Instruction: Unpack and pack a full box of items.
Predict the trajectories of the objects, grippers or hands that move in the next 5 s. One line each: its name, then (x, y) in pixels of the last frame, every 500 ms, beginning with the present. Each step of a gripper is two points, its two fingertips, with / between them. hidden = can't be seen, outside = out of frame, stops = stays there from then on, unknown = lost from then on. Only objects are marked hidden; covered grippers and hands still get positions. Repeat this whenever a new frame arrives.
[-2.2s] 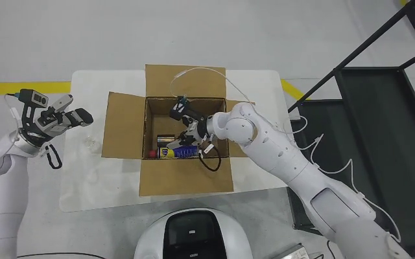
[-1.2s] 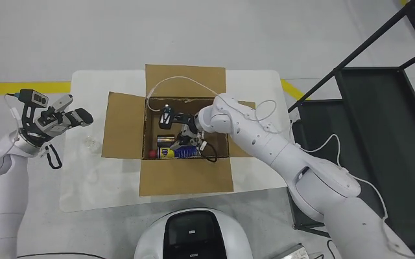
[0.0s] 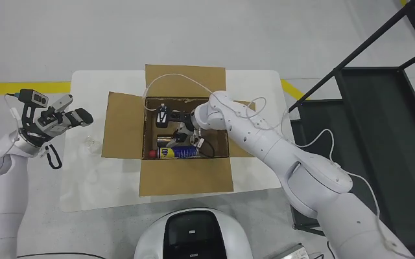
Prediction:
open cardboard box: (185, 129) (185, 129) (185, 129) (190, 129) (197, 130) stops
shiny metal cylinder: (166, 141) (166, 141) (166, 141) (170, 141) (176, 142) stops
round metal flange: (195, 139) (195, 139) (195, 139) (199, 139) (205, 140) stops
blue WD-40 spray can: (174, 153) (174, 153) (174, 153) (179, 153) (185, 153) stops
robot's left gripper: (92, 112)/(68, 96) (92, 112)/(73, 96) (115, 124)/(112, 112) (136, 133)/(135, 121) (115, 119)/(102, 104) (86, 113)/(61, 97) stops
robot's right gripper: (169, 149)/(173, 116) (167, 150)/(172, 117) (170, 154)/(177, 117) (170, 154)/(177, 117) (171, 151)/(180, 114) (176, 151)/(180, 116) (178, 149)/(182, 117) (178, 151)/(181, 123) (179, 153)/(181, 125) (180, 151)/(184, 120) (179, 150)/(181, 128)

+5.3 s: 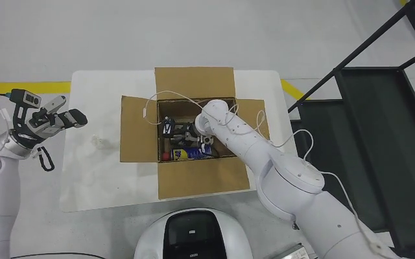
shiny metal cylinder: (178, 141) (177, 135) (178, 131) (187, 136) (191, 138) (193, 139) (193, 139) (193, 139) (191, 136) (190, 132) (189, 130)
robot's right gripper: (180, 145)/(181, 136) (178, 139)/(179, 129) (179, 136)/(180, 126) (187, 139)/(189, 129) (194, 139)/(197, 128) (192, 139)/(194, 129) (186, 147)/(192, 123) (184, 151)/(192, 121) (186, 150)/(194, 127) (186, 142)/(189, 132) (184, 134)/(188, 122)

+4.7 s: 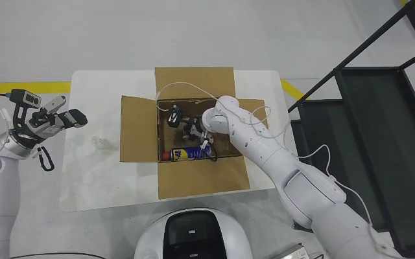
shiny metal cylinder: (189, 131) (188, 129) (188, 128) (188, 128) (188, 128) (200, 121) (248, 120) (278, 136) (282, 138) (277, 133) (275, 132)
robot's right gripper: (184, 139)/(188, 128) (184, 134)/(188, 122) (183, 135)/(187, 122) (183, 135)/(187, 122) (183, 135)/(187, 122) (196, 126)/(202, 114) (242, 123)/(251, 113) (274, 138)/(283, 130) (276, 139)/(285, 134) (271, 133)/(280, 128) (268, 131)/(276, 127)

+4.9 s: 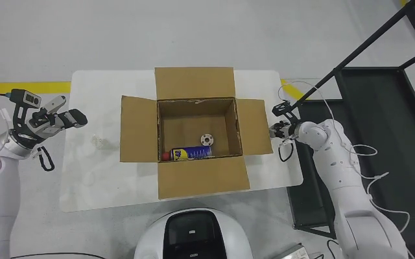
robot's right gripper: (268, 132)/(277, 127) (266, 132)/(275, 128) (267, 128)/(293, 118) (262, 108)/(292, 87) (220, 139)/(231, 106) (211, 142)/(222, 112) (211, 142)/(222, 112) (211, 142)/(222, 112) (196, 137)/(220, 121) (196, 133)/(224, 125) (187, 136)/(216, 128)

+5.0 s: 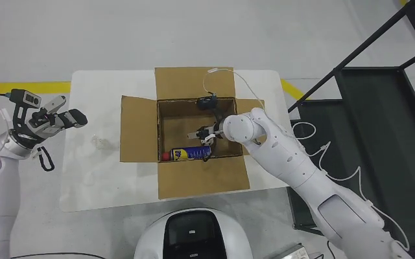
round metal flange: (207, 140) (207, 140) (207, 140) (207, 140) (206, 141) (204, 137) (204, 133) (206, 133) (206, 133) (212, 134) (245, 136)
robot's right gripper: (187, 136)/(216, 128) (187, 140)/(215, 133) (191, 141)/(219, 135) (195, 141)/(211, 137) (197, 141)/(212, 138) (198, 136)/(209, 133) (197, 135)/(210, 130) (199, 136)/(210, 131) (199, 136)/(211, 131) (199, 136)/(211, 131) (233, 117)/(245, 115)

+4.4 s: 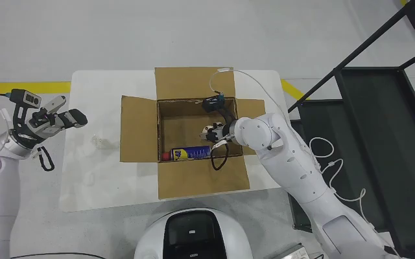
round metal flange: (206, 133) (239, 136) (272, 138) (279, 155) (276, 154) stops
robot's right gripper: (199, 136)/(211, 131) (220, 118)/(232, 114) (269, 133)/(281, 134) (272, 152)/(283, 156) (266, 151)/(276, 155) (265, 147)/(275, 151) (270, 138)/(295, 151) (265, 117)/(292, 122) (224, 135)/(247, 119) (220, 139)/(242, 116) (199, 150)/(208, 118)

